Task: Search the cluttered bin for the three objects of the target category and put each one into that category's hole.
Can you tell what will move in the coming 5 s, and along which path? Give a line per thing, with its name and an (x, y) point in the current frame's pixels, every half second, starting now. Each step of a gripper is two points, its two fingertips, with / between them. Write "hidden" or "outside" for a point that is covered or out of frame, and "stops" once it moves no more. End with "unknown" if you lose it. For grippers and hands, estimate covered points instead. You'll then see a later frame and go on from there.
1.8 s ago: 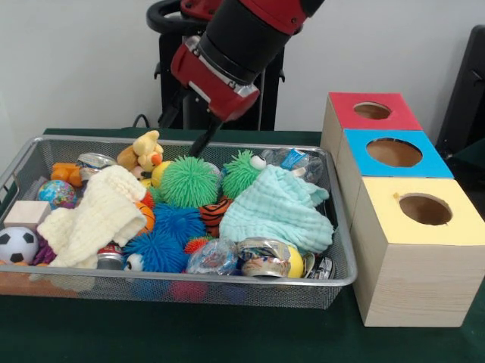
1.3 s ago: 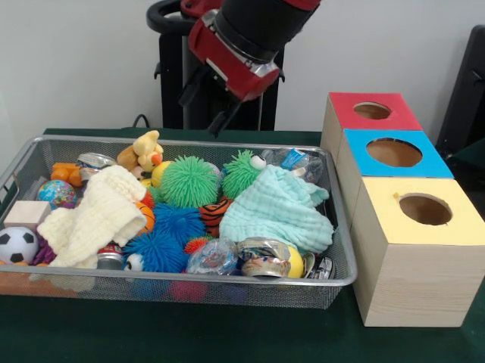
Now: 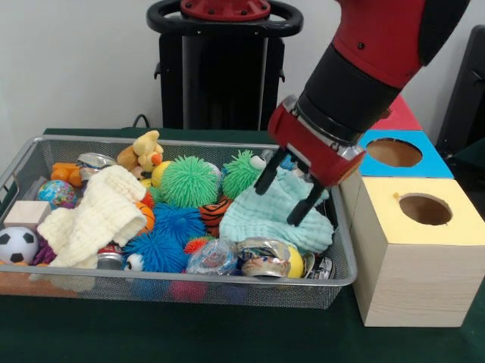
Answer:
gripper: (283, 211)/(257, 188) (272, 247)/(245, 226) (260, 238)/(236, 218) (258, 213)/(235, 193) (266, 190)/(242, 171) (266, 186)/(243, 168) (276, 205)/(250, 188) (283, 224)/(256, 208) (276, 212)/(251, 196) (266, 185)/(243, 170) (254, 185)/(232, 170)

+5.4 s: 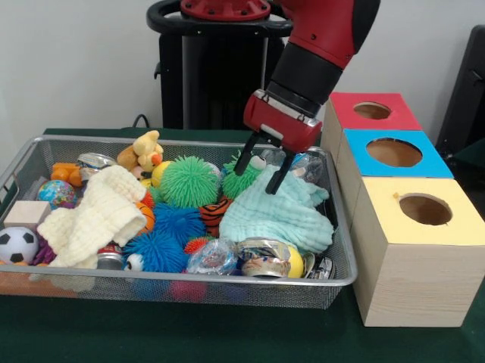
gripper: (260, 185)/(236, 171) (259, 180)/(235, 164) (234, 174)/(230, 171) (215, 170)/(211, 167) (237, 174)/(211, 158) (253, 175)/(230, 158) (264, 198)/(243, 183) (296, 225)/(275, 212) (325, 233)/(305, 220) (326, 229)/(308, 216) (322, 228)/(309, 219)

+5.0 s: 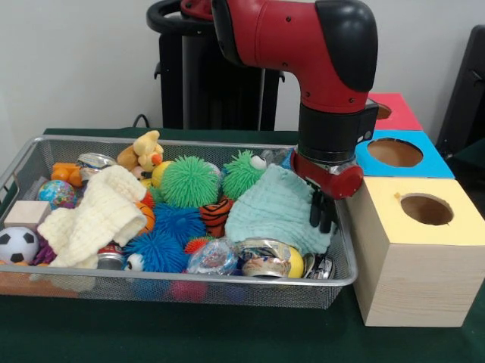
gripper: (320, 227)/(311, 221) (311, 223)/(311, 223) (312, 224)/(309, 222) (319, 231)/(301, 218) (314, 240)/(296, 227) (306, 238)/(294, 229) (296, 233)/(296, 233) (294, 230)/(294, 230) (283, 168)/(283, 168) (274, 137)/(274, 137) (255, 152)/(255, 152)

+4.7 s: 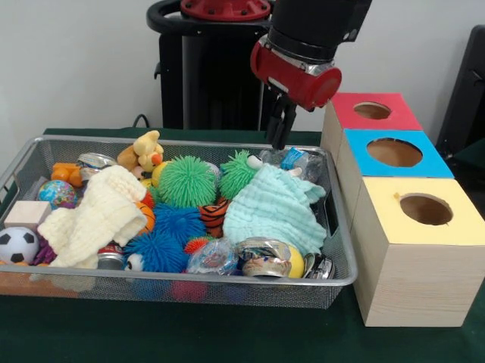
gripper: (266, 141)/(266, 141) (255, 160)/(238, 150) (263, 148)/(240, 133) (286, 134)/(262, 120) (240, 159)/(219, 144) (228, 184)/(208, 169) (250, 194)/(229, 179) (255, 191)/(233, 177) (258, 183)/(235, 169) (290, 180)/(266, 166) (284, 187)/(260, 173)

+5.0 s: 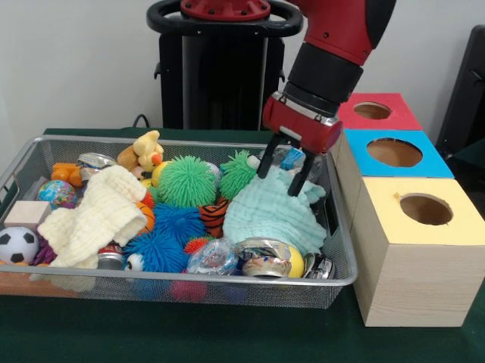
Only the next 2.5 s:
gripper: (284, 187)/(260, 173) (259, 199)/(234, 186) (256, 201)/(231, 188) (268, 192)/(242, 179) (254, 181)/(227, 169) (233, 174)/(205, 159)

